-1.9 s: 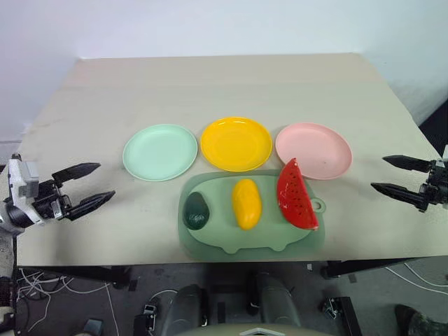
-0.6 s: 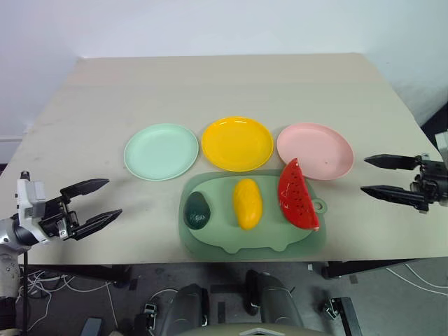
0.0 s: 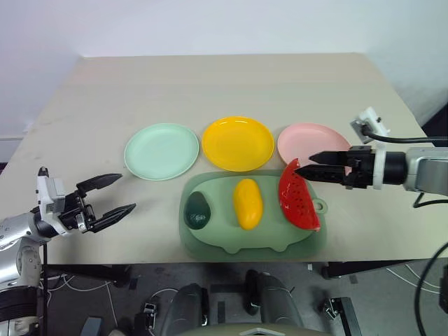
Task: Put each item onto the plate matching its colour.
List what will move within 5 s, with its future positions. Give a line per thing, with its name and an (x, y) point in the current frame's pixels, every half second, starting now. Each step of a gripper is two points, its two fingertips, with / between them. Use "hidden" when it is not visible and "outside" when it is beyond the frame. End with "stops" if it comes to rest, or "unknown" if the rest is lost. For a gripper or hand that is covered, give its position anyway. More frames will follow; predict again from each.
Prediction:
red watermelon slice: (297, 197) (299, 199) (299, 201) (301, 182) (319, 150) (321, 142) (316, 139) stops
left gripper: (122, 175)/(137, 204) (123, 177)/(138, 205) (124, 177)/(140, 204) (123, 175)/(140, 203) (123, 172)/(140, 200) (124, 170)/(141, 197) (126, 169)/(143, 196) (128, 169)/(145, 196) stops
right gripper: (309, 158)/(294, 171) (301, 178)/(281, 192) (301, 188)/(282, 207) (302, 174)/(283, 191) (320, 145)/(302, 158) (328, 136)/(308, 148) (342, 107)/(322, 123) (301, 140)/(282, 154) (260, 172)/(242, 185) (254, 182)/(236, 197) (251, 188)/(233, 204)

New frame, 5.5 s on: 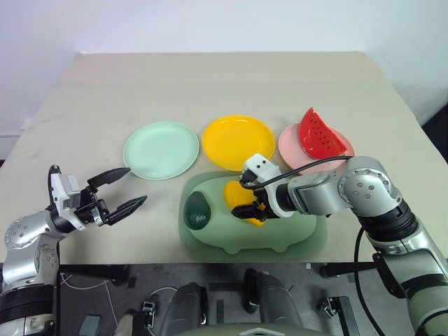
yellow mango: (244, 202) (234, 142) (230, 135) (230, 136) (231, 136) (233, 136) stops
dark green avocado: (197, 211) (197, 211) (197, 211) (197, 211) (197, 211) (199, 210) (200, 209) (203, 207) (200, 191) (160, 148) (168, 146)
left gripper: (131, 169)/(148, 196) (139, 174)/(151, 204) (142, 178)/(152, 209) (145, 177)/(155, 208) (160, 181)/(173, 212) (178, 185)/(198, 211) (194, 189)/(221, 206) (196, 192)/(223, 209) (193, 180)/(219, 193) (154, 139)/(179, 149) (157, 131)/(181, 146)
right gripper: (249, 194)/(231, 212) (238, 136)/(221, 148) (235, 128)/(218, 139) (237, 125)/(218, 134) (268, 139)/(254, 155) (299, 165)/(295, 192) (299, 174)/(297, 206) (296, 174)/(291, 204) (296, 168)/(288, 198) (290, 160)/(281, 189) (290, 160)/(280, 188)

